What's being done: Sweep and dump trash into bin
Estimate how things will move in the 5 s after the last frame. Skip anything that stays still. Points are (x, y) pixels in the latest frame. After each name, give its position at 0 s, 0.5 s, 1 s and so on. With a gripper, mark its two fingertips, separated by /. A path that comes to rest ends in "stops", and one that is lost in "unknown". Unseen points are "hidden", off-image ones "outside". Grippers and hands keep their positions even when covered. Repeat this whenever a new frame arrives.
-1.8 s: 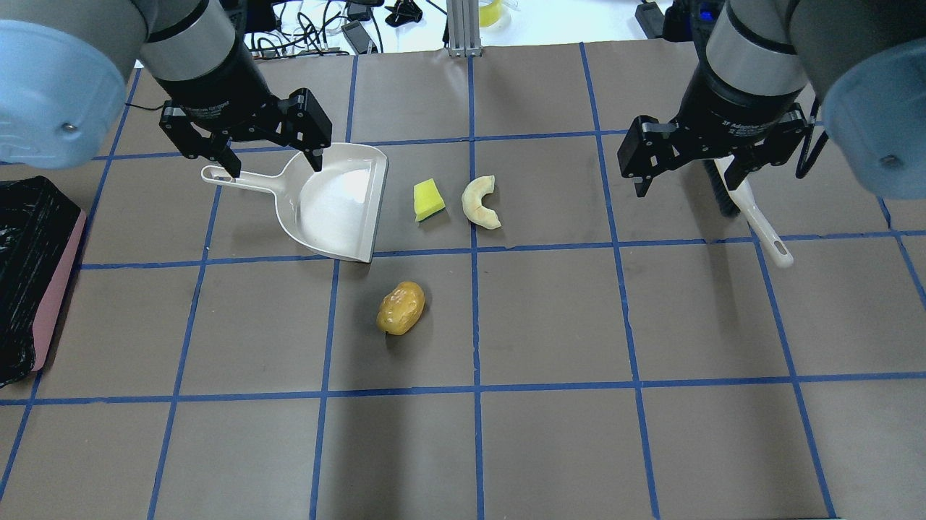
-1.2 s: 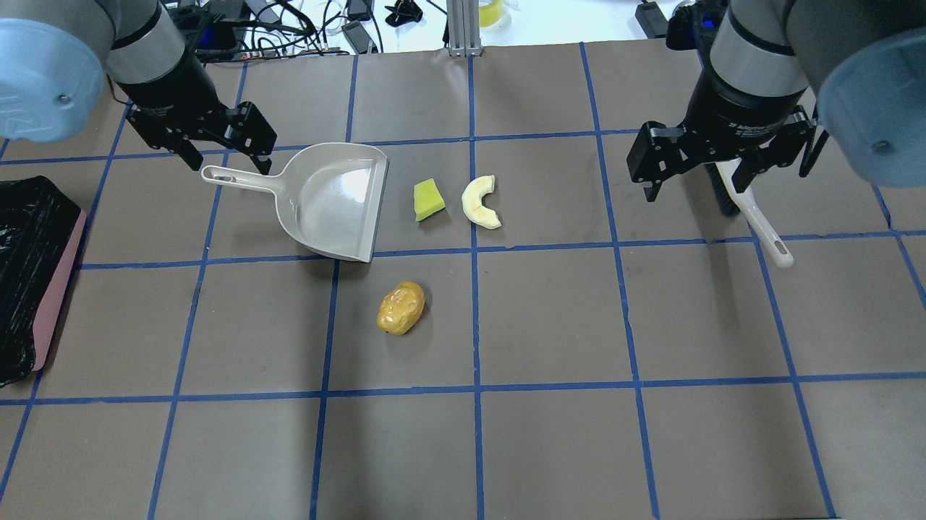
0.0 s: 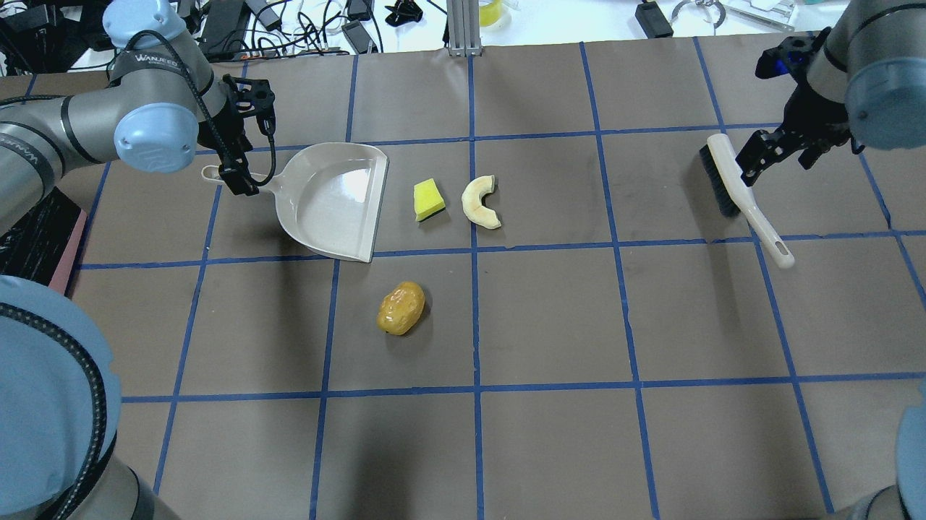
white hand brush with black bristles: (741, 194) (741, 194) (741, 194) (741, 194) (741, 192) (731, 185) (685, 185) (605, 199) (554, 208) (510, 216) (465, 220)
robot's left gripper: (249, 157)/(255, 196) (243, 167)/(242, 207) (240, 173)/(237, 212) (245, 183)/(242, 214) (245, 189)/(243, 203) (246, 189)/(244, 203) (248, 192)/(246, 207) (249, 193)/(246, 208) (248, 193)/(246, 208) (251, 190)/(249, 205) (255, 189)/(254, 204)
robot's right gripper: (748, 181)/(802, 166) (735, 218)/(785, 206) (735, 236)/(782, 224) (750, 246)/(784, 238) (764, 250)/(778, 247) (762, 241)/(777, 238) (708, 236)/(723, 233) (606, 253)/(622, 253) (540, 279)/(556, 281) (511, 283)/(526, 285) (459, 276)/(474, 279)

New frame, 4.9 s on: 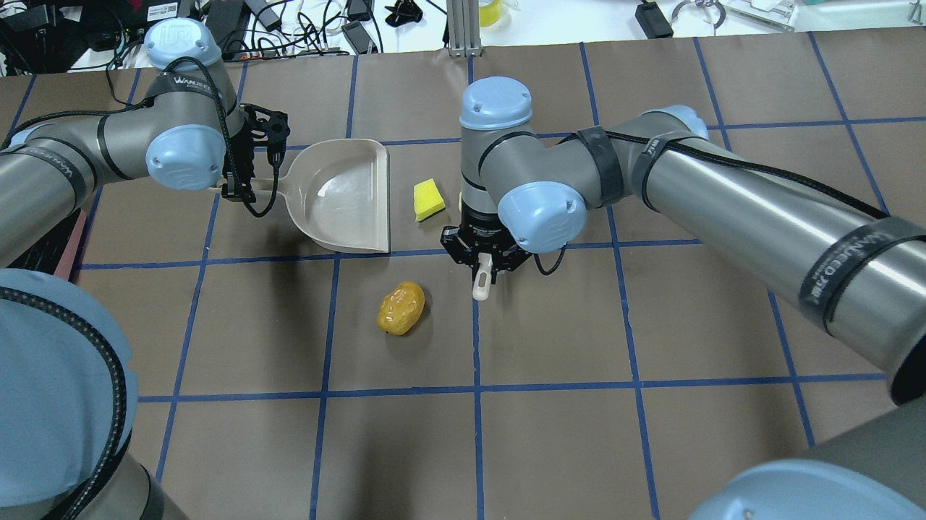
white dustpan: (327, 195) (332, 195) (333, 195) (333, 195) (330, 196) (315, 208) (302, 239) (299, 263) (302, 275) (306, 287) (308, 296)
white hand brush with black bristles: (479, 221) (424, 216) (378, 216) (342, 221) (344, 220) (363, 208) (405, 216) (440, 256) (436, 282) (431, 308) (420, 327)
yellow sponge piece: (428, 199) hidden hidden hidden hidden (310, 188) (301, 217) (297, 238) (301, 250) (305, 262) (308, 270)
pale curved peel piece: hidden hidden hidden hidden hidden hidden (324, 238) (322, 260) (326, 273) (330, 285) (333, 295)
robot's left gripper: (253, 190)/(252, 204) (257, 189)/(256, 204) (257, 188)/(256, 203) (258, 188)/(256, 203) (254, 188)/(252, 203) (238, 203)/(236, 218) (222, 230)/(220, 245) (211, 261)/(208, 278) (213, 285)/(210, 303) (221, 287)/(218, 305) (224, 288)/(222, 306)
robot's right gripper: (477, 278)/(492, 281) (410, 271)/(425, 275) (347, 271)/(360, 276) (316, 272)/(330, 278) (322, 274)/(337, 280) (353, 268)/(369, 273) (407, 266)/(424, 269) (446, 334)/(464, 337) (440, 369)/(457, 374) (421, 381)/(438, 386) (403, 385)/(419, 390)

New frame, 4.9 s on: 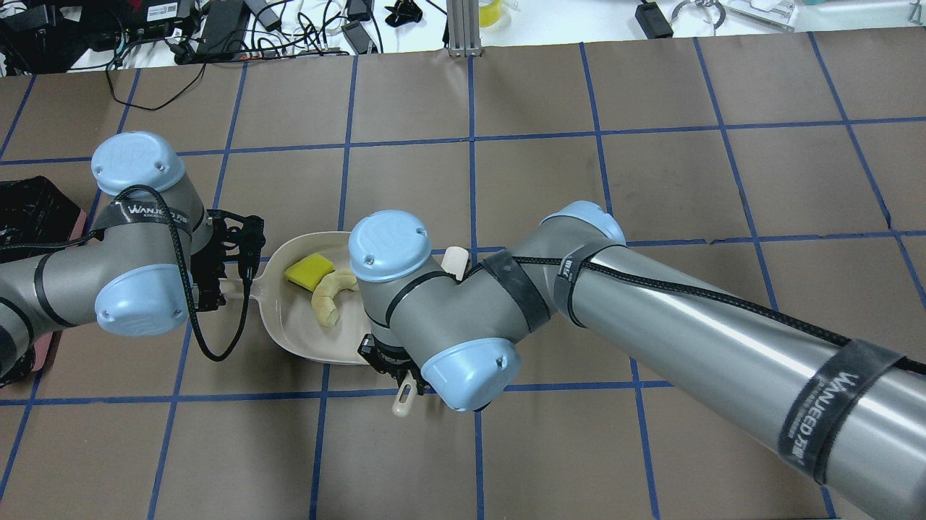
white dustpan: (308, 296) (308, 296) (308, 296) (306, 295) (295, 284) (269, 264) (190, 241) (98, 218) hidden hidden hidden
white hand brush with black bristles: (428, 326) (399, 328) (362, 320) (331, 310) (349, 309) (417, 241) (524, 172) (639, 114) (686, 132) (729, 150) (742, 157)
yellow sponge piece: (308, 270) (306, 270) hidden hidden hidden (242, 253) (175, 238) (87, 218) hidden hidden hidden
pale curved peel piece: (333, 295) hidden hidden hidden hidden (278, 246) (211, 228) (124, 205) hidden hidden hidden
orange-yellow potato-like lump: hidden hidden hidden (335, 260) (328, 244) (294, 224) (215, 197) (124, 170) hidden hidden hidden
robot's left gripper: (224, 288)/(221, 306) (225, 289)/(222, 307) (225, 288)/(222, 306) (223, 287)/(220, 305) (215, 284)/(214, 302) (190, 280)/(189, 297) (116, 247)/(115, 265) (1, 245)/(0, 265) outside outside outside
robot's right gripper: (408, 385)/(423, 390) (381, 390)/(396, 396) (310, 370)/(325, 377) (294, 366)/(309, 374) (316, 375)/(331, 383) (399, 315)/(415, 320) (514, 220)/(532, 223) (639, 176)/(657, 177) (704, 186)/(720, 186) (738, 204)/(754, 204) (751, 210)/(766, 210)

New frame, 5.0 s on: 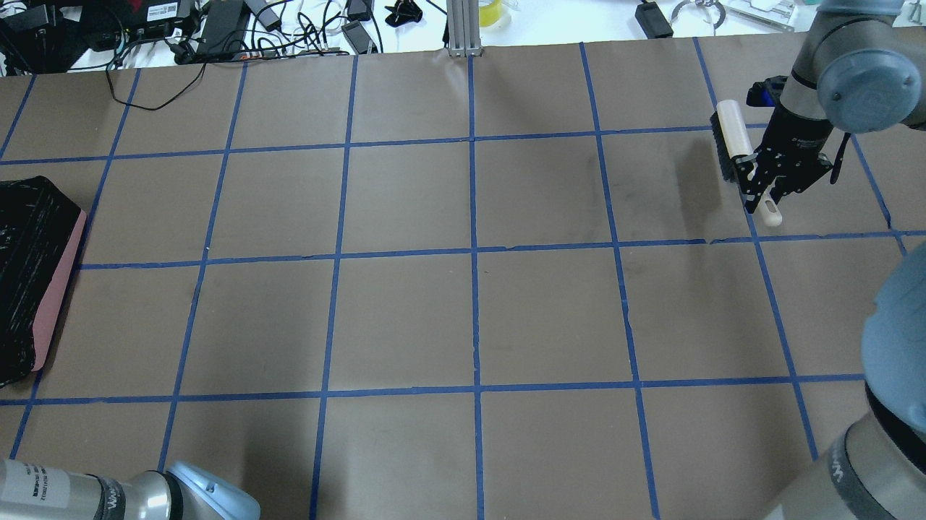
robot's right gripper: (751, 210)/(766, 210) (748, 219)/(764, 219) (748, 221)/(764, 221) (743, 212)/(769, 211) (736, 198)/(791, 196) (756, 177)/(818, 175) (777, 147)/(848, 145) (736, 123)/(814, 120) (694, 126)/(774, 123) (682, 127)/(762, 124) (669, 133)/(748, 132)

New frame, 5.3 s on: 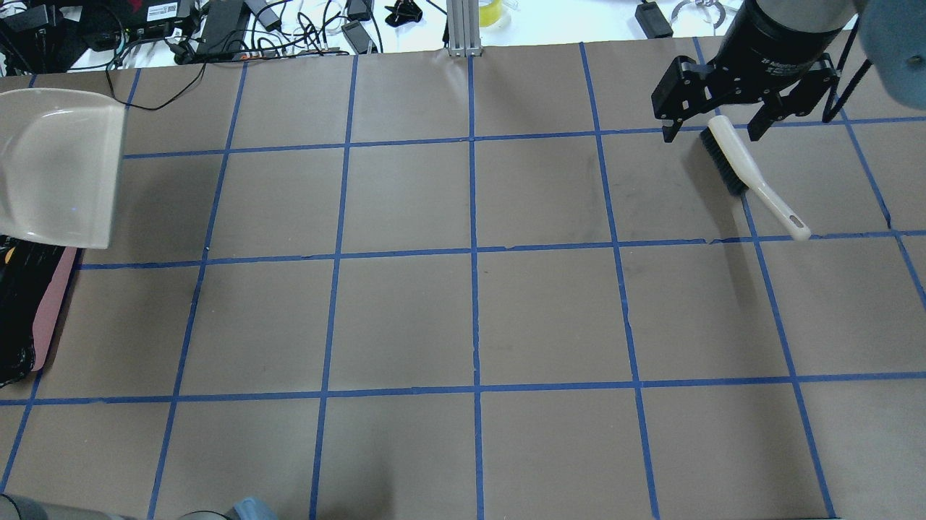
white dustpan: (48, 168) (136, 153) (225, 139) (274, 132) (285, 135) (306, 138) (311, 142) (316, 151) (318, 168) (319, 187) (327, 189)
robot's left gripper: outside (85, 114)/(83, 135) (163, 130)/(162, 149) (184, 142)/(184, 159) (199, 146)/(199, 163) (225, 144)/(224, 161) (229, 145)/(228, 162) (239, 151)/(238, 167) (245, 166)/(240, 182) (246, 173)/(241, 188) (255, 176)/(250, 190)

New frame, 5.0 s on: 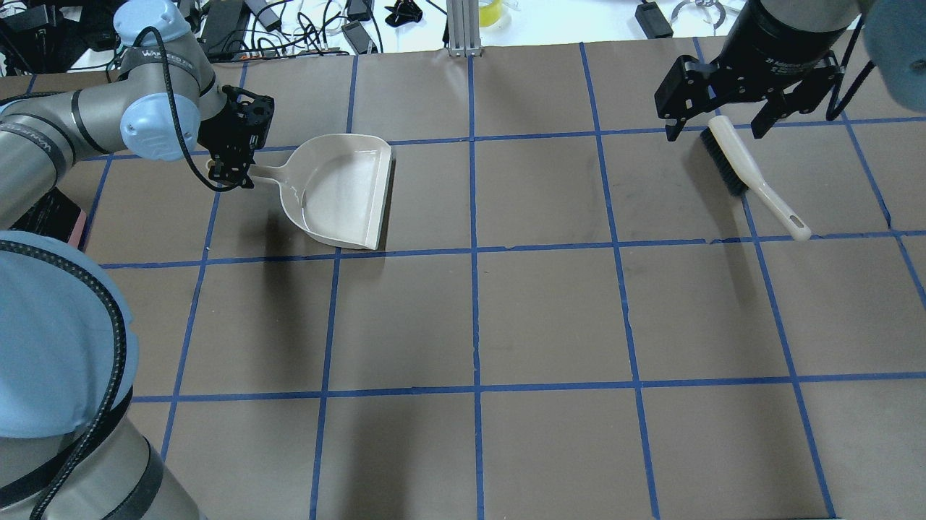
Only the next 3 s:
robot's left gripper: (255, 176)/(250, 190) (252, 165)/(247, 189) (243, 140)/(244, 171) (232, 122)/(258, 154) (230, 140)/(286, 164) (228, 147)/(289, 169) (219, 148)/(287, 166)

